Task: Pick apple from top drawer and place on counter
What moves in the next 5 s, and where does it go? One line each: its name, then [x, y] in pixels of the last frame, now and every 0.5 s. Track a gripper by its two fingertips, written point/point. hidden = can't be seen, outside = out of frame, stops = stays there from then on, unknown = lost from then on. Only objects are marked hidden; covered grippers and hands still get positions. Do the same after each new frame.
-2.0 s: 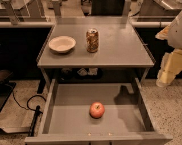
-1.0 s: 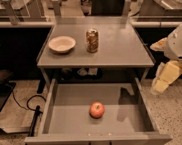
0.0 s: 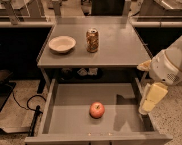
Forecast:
robot gripper: [143, 112]/[137, 67] [137, 118]/[132, 75] [123, 122]/[122, 81] [115, 119]/[116, 81] [112, 118]/[115, 82] [105, 121]/[108, 85] [96, 122]/[101, 87] [95, 123]/[100, 89] [95, 124]/[101, 91] [95, 123]/[101, 92] [95, 123]/[102, 93]

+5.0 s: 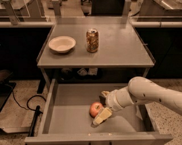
red apple: [97, 110] [97, 110] [97, 110] [97, 109] [97, 108] [97, 106] [98, 98] [110, 84] [125, 70] [122, 62] [119, 55]
robot gripper: [95, 123]/[102, 93] [94, 125]/[101, 95] [94, 124]/[101, 98] [94, 119]/[99, 100] [93, 116]/[99, 100] [93, 114]/[99, 99] [93, 106]/[101, 91] [103, 91]/[113, 78] [117, 76]/[129, 64] [114, 68]/[125, 57] [112, 60]/[121, 50]

